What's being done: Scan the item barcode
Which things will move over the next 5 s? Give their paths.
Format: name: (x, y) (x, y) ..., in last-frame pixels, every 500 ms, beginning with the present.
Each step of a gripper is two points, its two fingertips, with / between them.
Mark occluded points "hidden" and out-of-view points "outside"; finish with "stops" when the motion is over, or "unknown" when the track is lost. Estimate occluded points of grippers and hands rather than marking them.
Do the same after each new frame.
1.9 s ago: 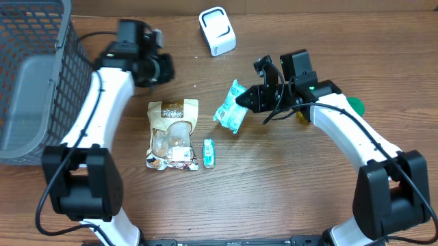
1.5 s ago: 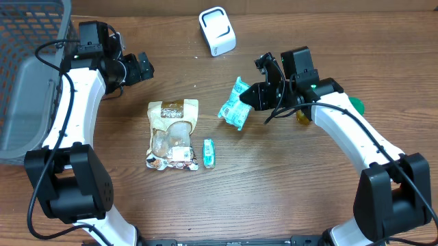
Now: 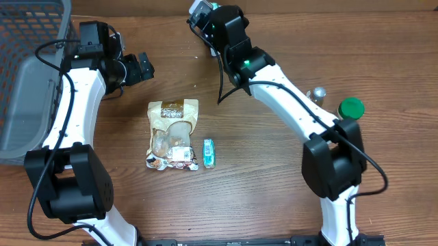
large teal packet: (215, 11) (211, 12) (214, 6) (216, 8) (217, 10) (217, 13) (216, 16) hidden (244, 98) (247, 107) (250, 119)
robot's right gripper: (218, 14)/(219, 13) (215, 14)/(216, 13) (219, 8)/(219, 7) outside (222, 12)/(223, 11) (220, 19)/(221, 18) (215, 23)/(216, 22) (220, 22)/(221, 21) (241, 82)/(242, 82) (247, 107)/(248, 106) (248, 104)/(263, 98)

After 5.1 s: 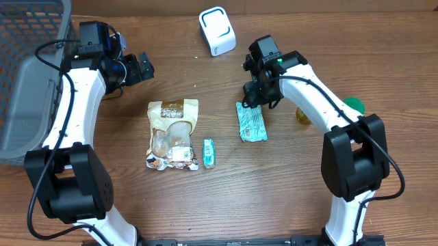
large teal packet: (251, 122) (251, 122) (256, 125) (269, 113) (279, 106) (285, 103) stops
robot's right gripper: (249, 101)/(263, 97) (233, 110)/(242, 110) (231, 130)/(239, 130) (254, 122)/(262, 122) (247, 111)/(253, 111) (263, 107)/(273, 107) (210, 116)/(241, 113) (198, 136)/(226, 136) (195, 156)/(217, 153) (197, 153)/(219, 152) (199, 151)/(220, 151)

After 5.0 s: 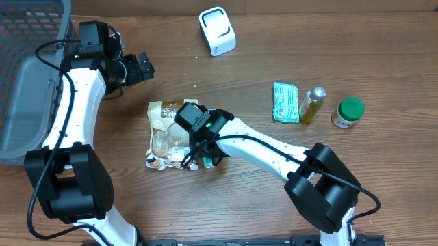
small teal tissue pack: (209, 153) (212, 153) (219, 134) (240, 128) (239, 128) (235, 128) (229, 129) (224, 129) stops
robot's right gripper: (199, 151)/(220, 151) (208, 155)/(218, 154) (229, 132)/(236, 131) (238, 124)/(245, 124) (232, 123)/(248, 123) (250, 106)/(257, 107) (256, 125)/(256, 125) (237, 127)/(237, 127) (228, 126)/(240, 127) (227, 131)/(235, 131) (225, 130)/(231, 130)

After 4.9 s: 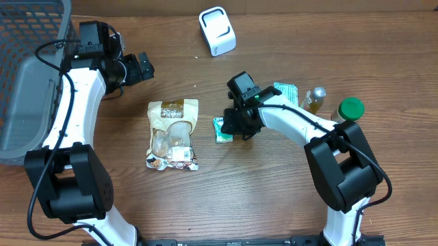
small teal tissue pack: (223, 130) (222, 131) (235, 121) hidden hidden (218, 10) (219, 9) (222, 13) (220, 19) (218, 17) hidden
robot's right gripper: (226, 130)/(232, 130) (228, 131)/(229, 131) (242, 113)/(242, 113) (246, 61)/(246, 61) (240, 16)/(240, 16) (228, 13)/(228, 13) (223, 12)/(223, 12) (225, 16)/(225, 16) (221, 22)/(221, 22) (221, 18)/(221, 18) (229, 22)/(229, 22)

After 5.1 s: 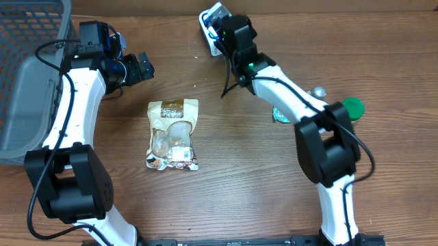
small teal tissue pack: hidden (255, 94) (265, 118) (267, 125) (268, 128) stops
beige and brown snack pouch: (172, 135) (172, 135) (172, 135) (172, 135) (172, 135) (172, 135) (172, 135) (172, 135) (177, 137) (185, 142) (194, 152)
robot's left gripper: (124, 81)/(152, 70) (124, 81)/(152, 70) (124, 81)/(152, 70) (124, 81)/(152, 70) (124, 81)/(152, 70) (124, 81)/(152, 70) (124, 80)/(153, 69) (140, 115)/(148, 110) (142, 131)/(146, 130) (168, 127)/(168, 127) (176, 123)/(177, 123)
robot's right gripper: (232, 24)/(232, 24) (260, 89)/(260, 89) (270, 115)/(270, 115) (271, 118)/(273, 118) (246, 115)/(272, 115) (197, 116)/(227, 115) (193, 118)/(223, 115) (194, 118)/(224, 115) (195, 117)/(225, 114) (197, 115)/(228, 112) (198, 116)/(228, 112)

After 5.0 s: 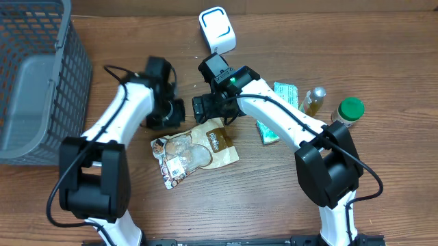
robot's left gripper: (176, 123)/(177, 123) (167, 139)/(167, 139) (171, 159)/(171, 159) (175, 157)/(175, 157) (177, 161)/(177, 161) (171, 160)/(171, 160) (170, 168)/(170, 168) (173, 163)/(173, 163) (175, 158)/(175, 158) stops
robot's right gripper: (198, 116)/(228, 112) (198, 115)/(228, 112) (198, 115)/(228, 112) (203, 134)/(230, 131) (199, 141)/(224, 137) (200, 147)/(227, 143) (202, 146)/(225, 143) (204, 143)/(229, 141) (192, 145)/(214, 144) (186, 147)/(201, 147) (193, 148)/(196, 148)

